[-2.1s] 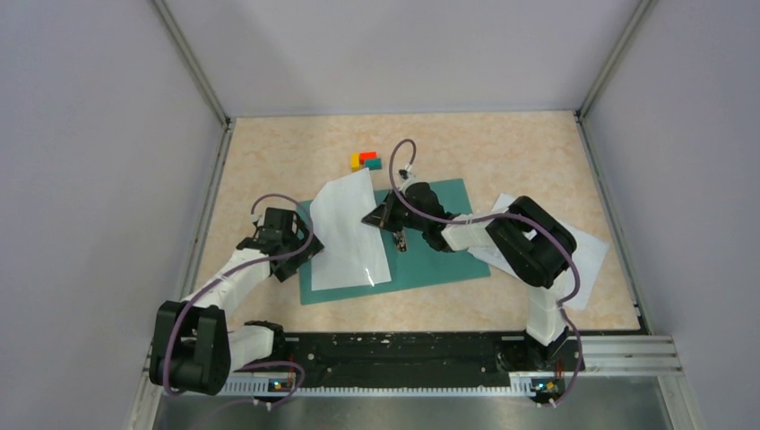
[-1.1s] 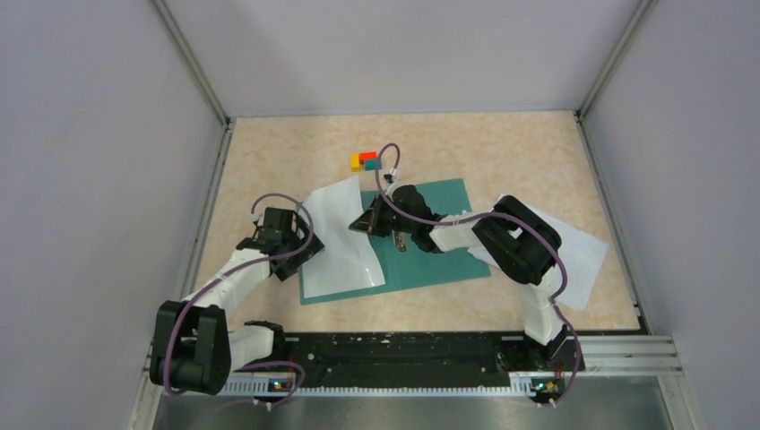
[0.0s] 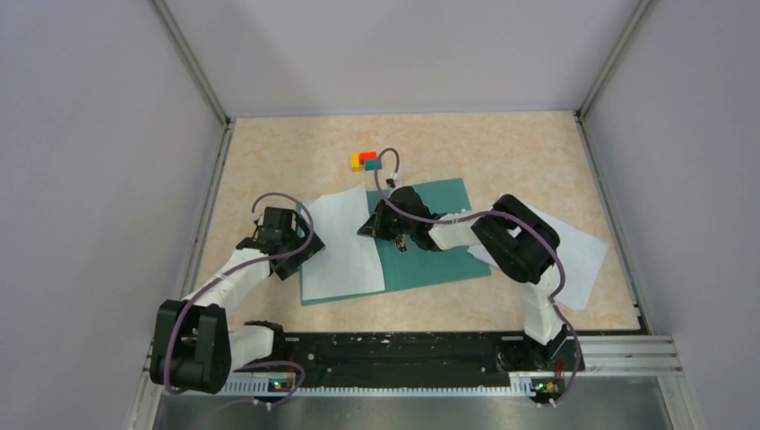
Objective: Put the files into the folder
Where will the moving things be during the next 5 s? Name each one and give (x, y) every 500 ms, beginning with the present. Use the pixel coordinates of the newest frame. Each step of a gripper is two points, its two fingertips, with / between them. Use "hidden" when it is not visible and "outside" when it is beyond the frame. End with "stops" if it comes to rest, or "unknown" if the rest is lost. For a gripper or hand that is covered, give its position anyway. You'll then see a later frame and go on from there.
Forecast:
robot's left gripper: (298, 268)/(323, 248) (299, 268)/(323, 247) (300, 267)/(324, 246) (300, 266)/(324, 246) (297, 237)/(320, 219) (311, 209)/(317, 205) (303, 216)/(308, 212) (302, 215)/(309, 209) (314, 212)/(323, 205) (328, 258)/(340, 251) (315, 270)/(328, 262)
robot's right gripper: (358, 232)/(358, 232) (351, 229)/(351, 229) (355, 234)/(356, 234) (359, 238)/(361, 238) (369, 212)/(389, 211) (388, 226)/(403, 224) (395, 229)/(411, 226) (395, 236)/(406, 233) (389, 243)/(392, 242) (388, 248)/(389, 248) (392, 251)/(400, 251)

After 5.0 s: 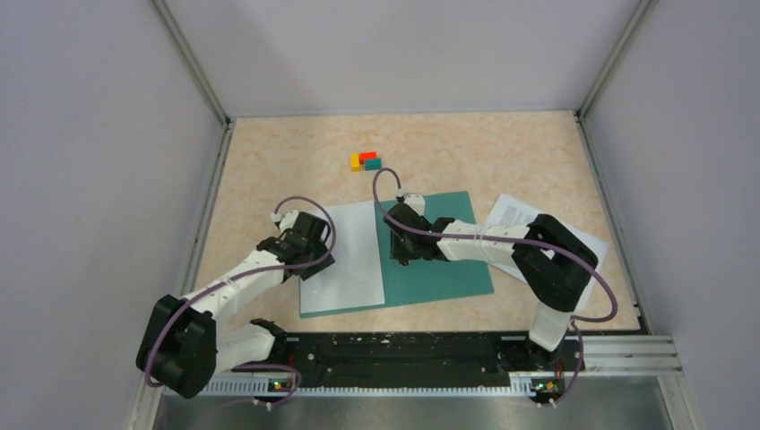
robot's left gripper: (316, 269)/(329, 261) (309, 273)/(321, 265) (308, 274)/(321, 266) (308, 274)/(320, 266) (307, 272)/(319, 264) (302, 270)/(315, 261) (299, 269)/(312, 260) (301, 268)/(315, 261) (311, 245)/(331, 237) (312, 237)/(333, 230) (311, 235)/(332, 228)
robot's right gripper: (392, 252)/(400, 252) (400, 250)/(404, 250) (399, 259)/(402, 259) (400, 261)/(401, 260) (401, 261)/(402, 261) (403, 260)/(403, 260) (405, 257)/(405, 257) (402, 246)/(408, 245) (420, 244)/(423, 243) (401, 268)/(402, 268) (392, 239)/(392, 239)

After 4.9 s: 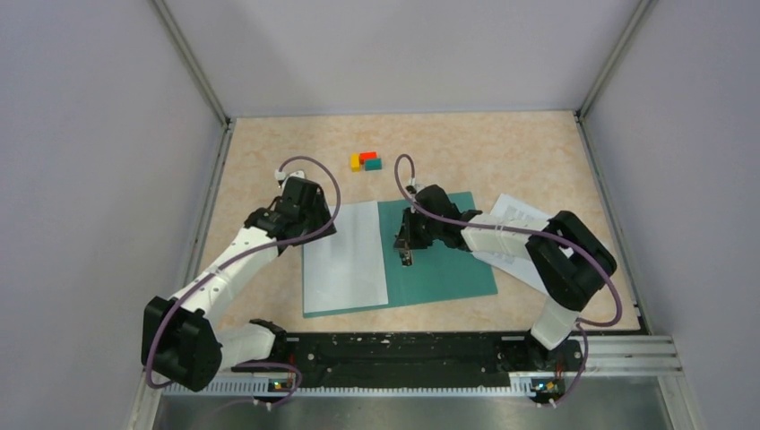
open green folder: (394, 252) (394, 252) (394, 252) (394, 252) (394, 252) (388, 253) (377, 254) stops
blank glossy white sheet: (343, 257) (343, 257) (343, 257) (343, 257) (343, 257) (337, 259) (327, 258) stops
robot's left gripper: (311, 235)/(332, 228) (314, 235)/(336, 228) (347, 233)/(371, 229) (394, 223)/(417, 224) (393, 230)/(411, 231) (387, 233)/(403, 235) (372, 233)/(389, 235) (384, 208)/(411, 211) (446, 239)/(474, 237) (473, 257)/(501, 258) (476, 242)/(505, 243)
robot's right gripper: (395, 245)/(395, 245) (391, 230)/(392, 230) (404, 204)/(425, 203) (445, 211)/(470, 215) (448, 215)/(472, 220) (449, 218)/(472, 222) (451, 216)/(476, 221) (527, 178)/(553, 196) (560, 191)/(581, 213) (559, 201)/(579, 226) (555, 207)/(574, 232)

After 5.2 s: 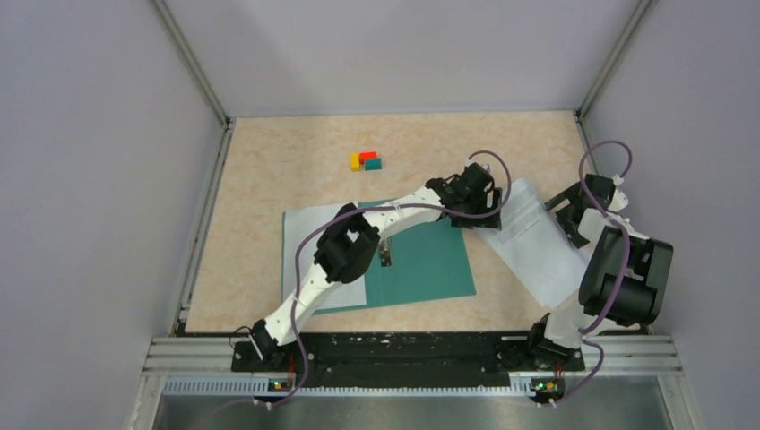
stack of printed papers: (537, 242) (530, 246) (529, 246) (527, 246) (513, 239) (492, 231) (487, 235) (470, 235) (450, 227) (438, 204) (432, 183)
robot's left gripper: (472, 228)/(500, 228) (457, 231)/(485, 234) (471, 245)/(500, 248) (470, 234)/(499, 235) (462, 217)/(490, 217) (458, 208)/(485, 208) (457, 207)/(482, 208) (421, 196)/(448, 193) (376, 231)/(402, 224) (389, 212)/(408, 198) (401, 195)/(411, 179)
robot's right gripper: (552, 211)/(571, 237) (551, 211)/(569, 238) (552, 212)/(570, 239) (550, 216)/(568, 243) (530, 211)/(550, 237) (497, 214)/(517, 237) (497, 240)/(501, 245) (486, 230)/(489, 232) (457, 226)/(459, 228) (447, 200)/(449, 203) (442, 180)/(443, 183)

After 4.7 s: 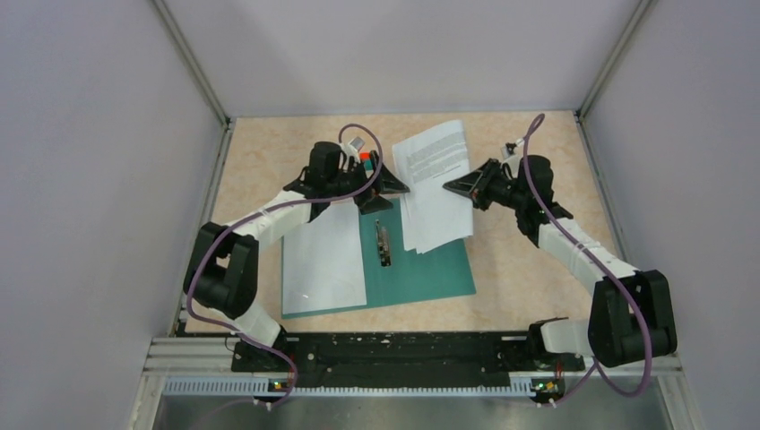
stack of printed papers: (433, 186) (430, 179) (429, 177) (424, 171) (415, 164) (413, 163) (411, 163) (409, 157) (421, 157) (427, 166) (432, 175)
robot's left gripper: (393, 205)/(409, 189) (404, 183)/(411, 169) (407, 174)/(409, 166) (410, 160)/(410, 160) (386, 153)/(386, 153) (377, 156)/(377, 156) (378, 162)/(378, 162) (376, 157)/(376, 157) (390, 154)/(390, 154) (408, 157)/(408, 157) (415, 162)/(416, 162)
robot's right gripper: (444, 185)/(445, 188) (441, 178)/(442, 180) (440, 175)/(441, 177) (437, 176)/(442, 183) (443, 146)/(456, 139) (453, 161)/(454, 128) (449, 166)/(447, 126) (441, 162)/(439, 143) (445, 145)/(445, 145) (445, 158)/(445, 158) (450, 170)/(452, 168)

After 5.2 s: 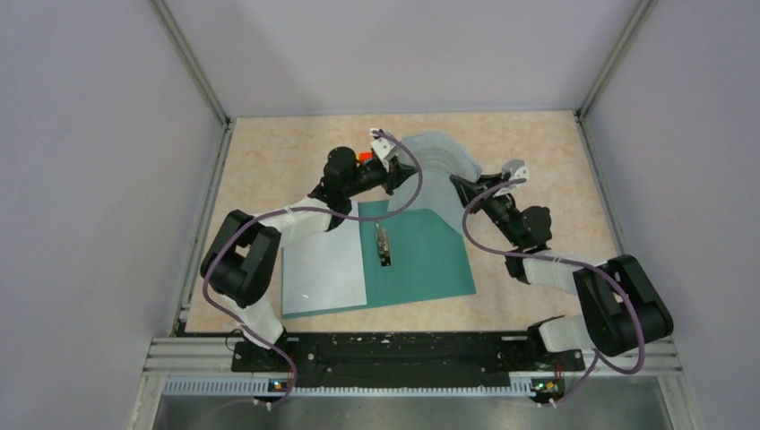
stack of printed papers: (433, 179) (435, 182) (437, 182) (438, 183) (437, 183) (437, 182) (439, 181) (439, 178) (438, 180) (438, 200) (429, 219)
robot's left gripper: (417, 166)/(419, 168) (418, 168)/(424, 177) (420, 164)/(428, 175) (417, 163)/(425, 175) (420, 161)/(428, 173) (422, 160)/(429, 171) (426, 159)/(433, 170) (427, 160)/(434, 171) (423, 160)/(428, 165) (416, 198)/(420, 199) (398, 218)/(405, 218)
robot's right gripper: (452, 174)/(457, 171) (454, 176)/(463, 171) (453, 175)/(467, 166) (455, 181)/(467, 172) (452, 188)/(461, 181) (449, 185)/(457, 178) (447, 184)/(454, 178) (447, 181)/(449, 180) (447, 160)/(447, 160) (441, 200)/(441, 200) (432, 220)/(432, 220)

